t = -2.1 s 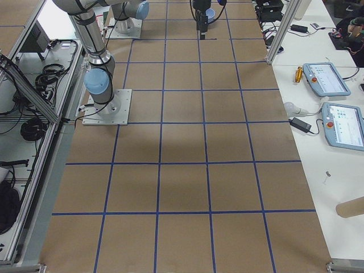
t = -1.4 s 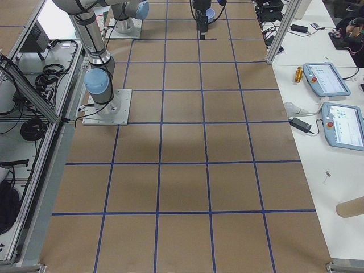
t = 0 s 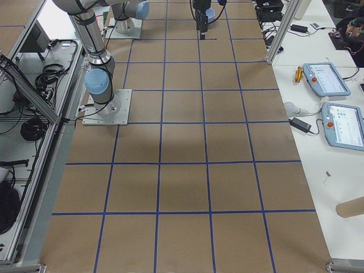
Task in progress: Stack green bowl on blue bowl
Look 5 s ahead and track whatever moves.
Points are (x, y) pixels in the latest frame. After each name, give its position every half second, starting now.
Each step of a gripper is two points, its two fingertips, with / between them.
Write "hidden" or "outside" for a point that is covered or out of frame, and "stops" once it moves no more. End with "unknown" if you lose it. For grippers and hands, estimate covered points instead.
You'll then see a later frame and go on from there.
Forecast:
robot's left gripper: outside outside outside outside outside outside outside outside outside (199, 5)/(199, 6) (196, 7)/(196, 7)

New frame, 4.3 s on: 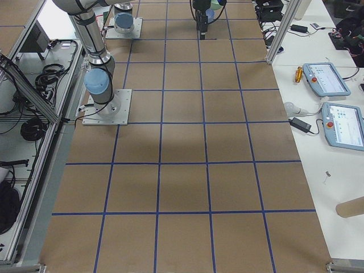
green bowl: (215, 5) (213, 7) (211, 10) stops
robot's left gripper: (201, 4)/(201, 4) (198, 6)/(197, 6) (195, 9)/(194, 9) (196, 8)/(192, 9) (198, 2)/(187, 5) outside/(187, 5) outside/(186, 2) outside outside stops

